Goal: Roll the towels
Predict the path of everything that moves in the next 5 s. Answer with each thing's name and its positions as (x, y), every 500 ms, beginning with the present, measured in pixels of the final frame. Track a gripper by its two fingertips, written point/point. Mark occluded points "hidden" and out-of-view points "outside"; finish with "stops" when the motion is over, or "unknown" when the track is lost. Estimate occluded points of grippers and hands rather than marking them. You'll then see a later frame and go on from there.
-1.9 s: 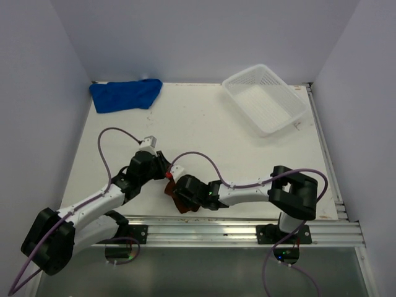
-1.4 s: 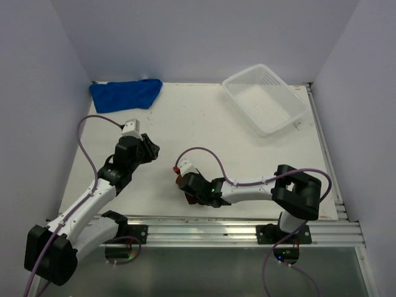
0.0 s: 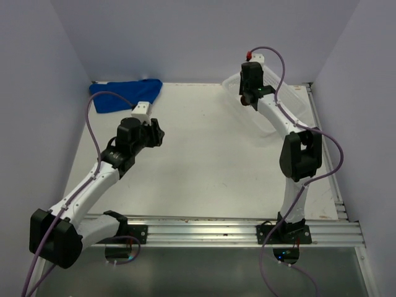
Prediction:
brown rolled towel: (247, 93) (265, 104) (271, 112) (273, 117) stops
robot's left gripper: (155, 132)/(163, 133) (158, 134)/(167, 135) (161, 136)/(169, 137) (161, 136)/(170, 137) (161, 136)/(170, 138) (160, 136)/(171, 138) (159, 135)/(172, 138) (146, 129)/(167, 130) (135, 93)/(156, 90) (143, 100)/(158, 99) (146, 102)/(156, 102)
robot's right gripper: (247, 88)/(254, 89) (264, 99)/(270, 101) (269, 113)/(275, 115) (267, 118)/(278, 123) (266, 116)/(280, 121) (266, 115)/(282, 121) (270, 105)/(287, 112) (252, 98)/(270, 104) (216, 147)/(223, 146) (218, 168)/(225, 167) (219, 176)/(226, 174)

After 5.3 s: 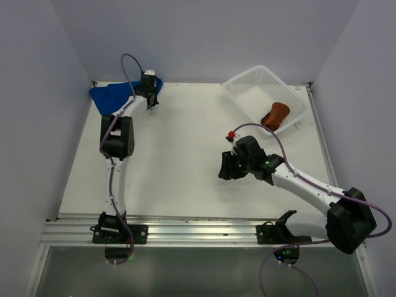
blue towel: (126, 96) (148, 110) (176, 130) (194, 148) (196, 149) (196, 149) (198, 150) (203, 153) (204, 156) (200, 159) (195, 152)
robot's left gripper: (151, 102)/(151, 102) (152, 92)/(152, 92) (183, 163)/(191, 165) (179, 155)/(196, 159) (172, 163)/(188, 164) (166, 175)/(181, 175) (160, 171)/(175, 169) (168, 163)/(175, 161) (171, 163)/(171, 163) (164, 169)/(164, 169) (149, 142)/(149, 142)
robot's right gripper: (219, 176)/(226, 174) (222, 169)/(229, 167) (230, 164)/(241, 163) (232, 164)/(239, 164) (230, 152)/(237, 153) (231, 145)/(231, 145) (241, 148)/(241, 148) (247, 159)/(247, 159) (249, 159)/(249, 159) (249, 159)/(249, 159) (254, 144)/(254, 144)

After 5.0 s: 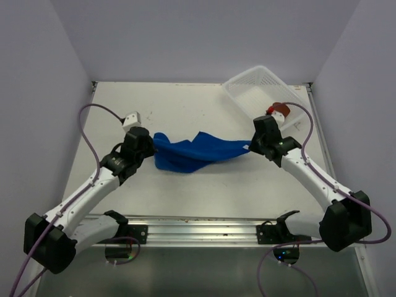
blue towel: (195, 152) (190, 150) (188, 141) (179, 121) (181, 134) (193, 166) (195, 170) stops
robot's left gripper: (152, 144)/(152, 144) (128, 140)/(128, 140) (120, 114)/(120, 114) (102, 94)/(102, 94) (104, 115)/(104, 115) (119, 157)/(119, 157) (125, 167)/(125, 167) (125, 167)/(125, 167) (123, 166)/(123, 166) (121, 164)/(124, 160) (120, 160)/(126, 154)
robot's right gripper: (254, 145)/(254, 145) (261, 142)/(261, 142) (260, 129)/(260, 129) (257, 105)/(257, 105) (262, 123)/(262, 123) (266, 163)/(266, 163) (263, 172)/(263, 172) (258, 162)/(258, 162) (252, 148)/(252, 148) (247, 138)/(256, 142) (251, 148)/(260, 153)

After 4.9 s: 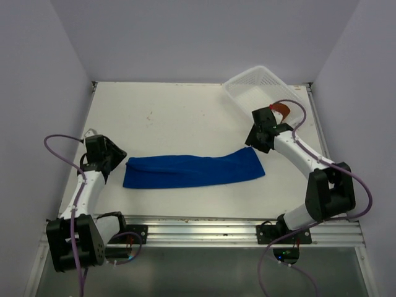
blue towel: (196, 170) (196, 170) (196, 170) (200, 168) (202, 168) (202, 168) (202, 168) (202, 168) (203, 167) (203, 158) (199, 139)
robot's left gripper: (119, 159)/(125, 153) (123, 166)/(129, 160) (125, 171)/(131, 164) (128, 176)/(135, 169) (142, 187)/(146, 183) (139, 187)/(144, 182) (136, 188)/(143, 182) (144, 197)/(151, 192) (142, 193)/(145, 191) (140, 162)/(140, 162) (130, 128)/(130, 128)
robot's right gripper: (250, 144)/(259, 148) (258, 169)/(268, 174) (261, 175)/(261, 175) (269, 164)/(269, 164) (269, 163)/(269, 163) (269, 162)/(269, 162) (267, 161)/(267, 161) (265, 160)/(265, 160) (265, 160)/(265, 160) (270, 155)/(270, 155) (273, 130)/(273, 130)

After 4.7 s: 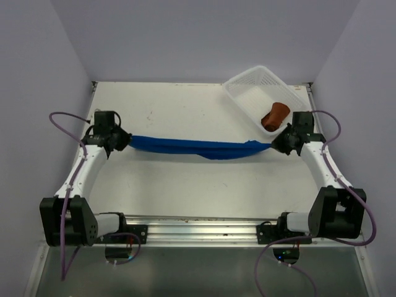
blue towel: (199, 148) (198, 132) (194, 141) (190, 151) (194, 154) (200, 156) (194, 154) (185, 153) (176, 151) (172, 152) (168, 153)
robot's left gripper: (130, 139)/(130, 139) (128, 122)/(128, 122) (123, 127)/(123, 127) (126, 152)/(126, 152) (122, 160)/(128, 152) (118, 146)/(128, 137) (129, 143)/(142, 136) (125, 140)/(139, 133) (120, 138)/(135, 131) stops
robot's right gripper: (272, 145)/(272, 145) (270, 128)/(270, 128) (258, 134)/(258, 134) (255, 160)/(255, 160) (257, 168)/(257, 168) (270, 168)/(270, 168) (248, 138)/(248, 138) (195, 120)/(195, 120) (164, 125)/(164, 125) (155, 129)/(155, 129) (140, 136)/(140, 136)

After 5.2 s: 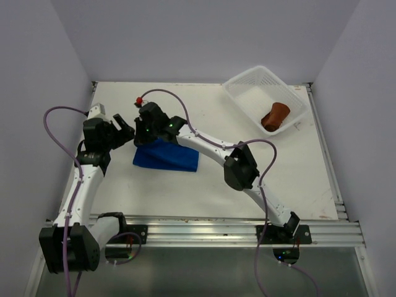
blue towel: (166, 154) (165, 155) (165, 155) (165, 155) (168, 156) (183, 165) (191, 168) (199, 172) (203, 173) stops
robot's left gripper: (118, 137)/(133, 129) (116, 136)/(131, 129) (115, 136)/(131, 129) (116, 138)/(132, 130) (117, 139)/(133, 131) (125, 138)/(141, 133) (164, 151)/(177, 150) (175, 156)/(185, 156) (180, 159)/(183, 159) (176, 156)/(176, 156) (172, 153)/(172, 153)
robot's right gripper: (135, 142)/(135, 142) (135, 153)/(143, 152) (171, 136)/(179, 135) (189, 162)/(199, 163) (193, 166)/(197, 167) (215, 180)/(215, 180) (232, 183)/(232, 183) stops

